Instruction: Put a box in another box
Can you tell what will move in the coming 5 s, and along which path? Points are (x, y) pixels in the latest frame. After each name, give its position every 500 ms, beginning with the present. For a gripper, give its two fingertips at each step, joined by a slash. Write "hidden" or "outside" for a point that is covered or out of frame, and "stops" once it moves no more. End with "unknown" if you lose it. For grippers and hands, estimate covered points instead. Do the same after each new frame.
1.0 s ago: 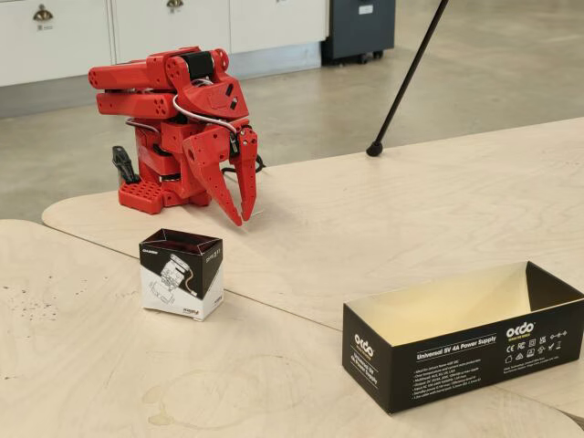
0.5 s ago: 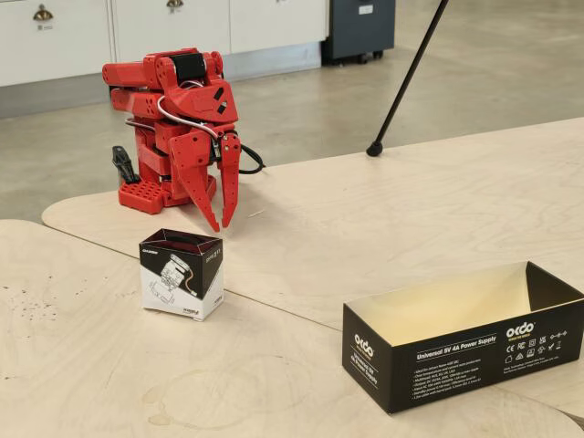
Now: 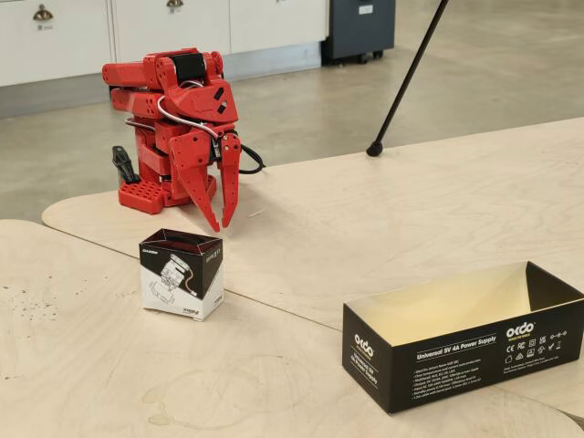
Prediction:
red robot gripper: (217, 231)/(225, 226) (217, 231)/(225, 226) (217, 231)/(225, 226) (217, 231)/(225, 226) (219, 229)/(229, 224) (227, 222)/(248, 213) (236, 214)/(267, 201) (232, 178)/(253, 161) (222, 153)/(227, 135) (203, 197)/(188, 196) (190, 237)/(161, 252)

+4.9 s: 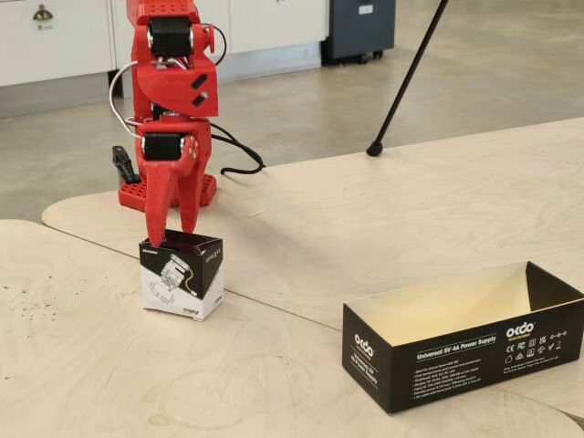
small black and white box: (182, 275) (185, 271) (220, 208) (393, 106) (472, 186) (474, 218) (470, 247) (466, 276) (464, 299) stops
red robot gripper: (188, 232)/(156, 245) (199, 258)/(182, 279) (225, 203)/(228, 211) (370, 104)/(413, 92) (441, 187)/(497, 171) (427, 215)/(484, 196) (356, 211)/(401, 197) (285, 207)/(319, 198) (227, 209)/(249, 204) (220, 235)/(227, 230) (213, 235)/(221, 230)

